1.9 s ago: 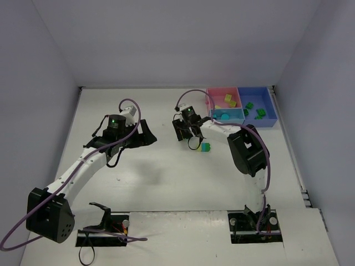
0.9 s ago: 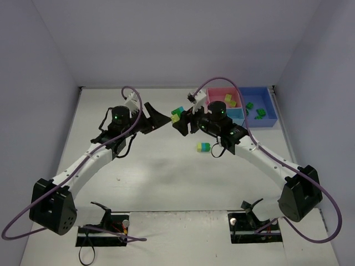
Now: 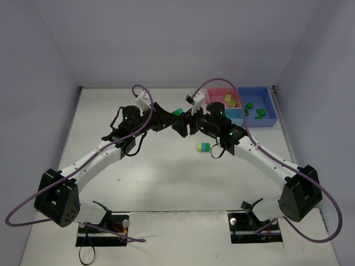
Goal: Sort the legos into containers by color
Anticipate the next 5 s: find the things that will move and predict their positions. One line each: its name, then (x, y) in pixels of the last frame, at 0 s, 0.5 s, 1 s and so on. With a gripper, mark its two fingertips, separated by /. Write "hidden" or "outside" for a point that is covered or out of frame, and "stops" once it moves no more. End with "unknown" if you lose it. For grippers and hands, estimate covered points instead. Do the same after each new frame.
long lime brick: hidden (170, 122) (159, 134) (158, 140) (159, 140) (160, 140) (159, 139) (159, 143) (159, 158) (151, 163) (151, 163)
green square brick: (175, 114) (171, 115) (163, 128) (163, 134) (164, 134) (169, 135) (176, 132) (182, 129) (185, 130) (183, 133) (176, 137)
green square brick: hidden (174, 122) (164, 137) (163, 143) (164, 144) (168, 144) (174, 140) (180, 137) (183, 139) (181, 142) (174, 146)
long teal brick: (182, 114) (177, 117) (169, 132) (168, 138) (169, 139) (174, 140) (181, 137) (187, 135) (189, 136) (188, 139) (180, 143)
robot's left gripper: (177, 119)/(179, 118) (171, 120)/(174, 120) (162, 132)/(164, 134) (163, 138)/(163, 141) (164, 138)/(164, 141) (165, 137)/(165, 141) (164, 134)/(165, 138) (163, 143)/(165, 145) (163, 152)/(168, 156) (165, 131)/(169, 140) (170, 137)/(171, 147)
robot's right gripper: (172, 127)/(180, 120) (173, 134)/(183, 124) (174, 137)/(179, 123) (170, 140)/(171, 130) (169, 139)/(169, 134) (173, 139)/(173, 136) (183, 137)/(184, 134) (187, 133)/(189, 130) (189, 136)/(191, 133) (187, 139)/(188, 136) (180, 143)/(180, 139)

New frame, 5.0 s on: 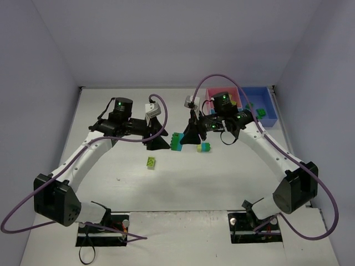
green square brick: (176, 137) (173, 139) (173, 140) (172, 139) (165, 143) (165, 148) (166, 148) hidden hidden hidden hidden
green square brick: (174, 146) (172, 148) (172, 149) (178, 149) (184, 148) (183, 147) (178, 147) (174, 149) (169, 147) (169, 151) (164, 156)
long teal brick: (180, 142) (178, 144) (178, 145) (183, 146) (189, 146) (188, 145) (184, 145) (180, 146) (182, 148) (196, 137) (210, 122)
robot's left gripper: (169, 137)/(171, 147) (173, 138)/(174, 147) (174, 143)/(175, 145) (167, 138)/(168, 140) (164, 147)/(166, 148) (159, 142)/(167, 147) (172, 135)/(174, 145) (176, 144)/(176, 149) (175, 146)/(175, 149) (170, 144)/(171, 146) (167, 152)/(172, 156)
robot's right gripper: (180, 143)/(181, 139) (177, 145)/(177, 141) (177, 145)/(177, 141) (187, 146)/(188, 143) (189, 146)/(191, 142) (189, 146)/(191, 142) (184, 145)/(185, 141) (180, 146)/(181, 143) (181, 147)/(181, 144) (195, 140)/(197, 137) (210, 121)/(215, 119)

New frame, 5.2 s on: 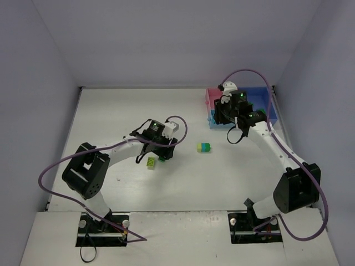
green square brick: hidden hidden (166, 148) (166, 148) (166, 148) (166, 148) hidden hidden hidden (255, 112) (255, 112)
long teal brick: (214, 117) (222, 117) (220, 118) (220, 118) (220, 118) (220, 118) hidden (220, 118) (220, 118) hidden (220, 118)
robot's left gripper: (165, 151)/(173, 155) (156, 130)/(169, 134) (126, 134)/(141, 133) (116, 133)/(132, 132) (116, 135)/(131, 134) (116, 137)/(132, 136) (117, 137)/(132, 136) (117, 137)/(132, 136) (117, 137)/(132, 136) (115, 136)/(131, 135) (110, 134)/(126, 132)
robot's right gripper: (215, 117)/(219, 116) (221, 107)/(226, 107) (216, 109)/(226, 110) (182, 116)/(195, 112) (163, 150)/(175, 145) (165, 147)/(169, 145) (194, 119)/(199, 118) (251, 97)/(258, 99) (229, 99)/(241, 100) (166, 145)/(175, 136) (158, 164)/(167, 156)

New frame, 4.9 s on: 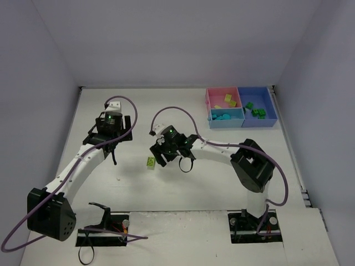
long lime brick: (151, 163) (150, 163) (150, 163) (150, 163) (150, 163) (150, 163) hidden hidden hidden hidden (225, 104)
robot's left gripper: (111, 134)/(127, 133) (110, 134)/(126, 132) (110, 134)/(125, 132) (110, 134)/(126, 132) (110, 134)/(126, 132) (112, 134)/(127, 132) (110, 134)/(126, 132) (109, 134)/(125, 131) (109, 134)/(125, 131) (113, 134)/(129, 131) (119, 134)/(134, 133)
robot's right gripper: (158, 162)/(167, 154) (155, 162)/(163, 156) (170, 146)/(174, 144) (252, 92)/(256, 93) (245, 101)/(258, 105) (185, 120)/(201, 119) (144, 159)/(158, 154) (144, 164)/(153, 162) (157, 158)/(160, 157) (216, 92)/(219, 93) (219, 95)/(229, 96)

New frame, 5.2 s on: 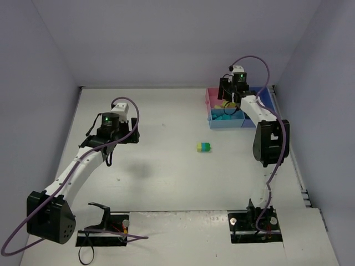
small lime brick: (199, 147) (199, 147) (198, 148) (195, 150) (180, 159) (179, 158) (179, 158) hidden hidden hidden hidden
small teal brick: (204, 147) (204, 147) (203, 148) (199, 149) (184, 158) (183, 159) (183, 159) hidden hidden (182, 140) (180, 139)
green rounded brick: (208, 147) (208, 147) (207, 147) (204, 148) (189, 157) (187, 159) (187, 159) (187, 159) (188, 149) (187, 138) (184, 137)
robot's left gripper: (124, 134)/(138, 135) (130, 134)/(144, 136) (133, 134)/(147, 137) (137, 134)/(150, 138) (148, 136)/(160, 142) (173, 151)/(181, 160) (184, 149)/(188, 160) (183, 156)/(184, 163) (184, 156)/(185, 160) (182, 137)/(184, 141) (179, 138)/(180, 143)
robot's right gripper: (219, 94)/(228, 95) (204, 115)/(214, 114) (205, 138)/(212, 138) (201, 145)/(205, 146) (187, 155)/(189, 155) (199, 137)/(208, 139) (215, 145)/(222, 148) (217, 146)/(224, 149) (210, 147)/(217, 150) (189, 130)/(196, 131) (185, 131)/(192, 132)

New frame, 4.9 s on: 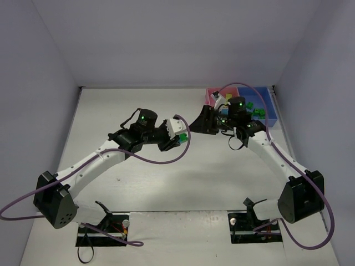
green rounded brick: (184, 137) (184, 136) (185, 135) (185, 135) hidden (261, 111) hidden hidden hidden (261, 111) (261, 111)
robot's left gripper: (179, 139)/(180, 143) (179, 137)/(181, 142) (180, 136)/(182, 141) (180, 137)/(182, 141) (173, 145)/(175, 148) (173, 142)/(175, 146) (173, 141)/(175, 145) (178, 137)/(179, 141) (179, 136)/(181, 140) (177, 134)/(180, 141) (174, 134)/(178, 143)
robot's right gripper: (187, 130)/(193, 131) (184, 133)/(190, 134) (183, 136)/(187, 136) (185, 136)/(187, 136) (218, 110)/(221, 111) (254, 100)/(260, 105) (234, 98)/(243, 103) (185, 131)/(193, 133) (176, 137)/(181, 138) (176, 138)/(178, 138) (176, 138)/(178, 138)

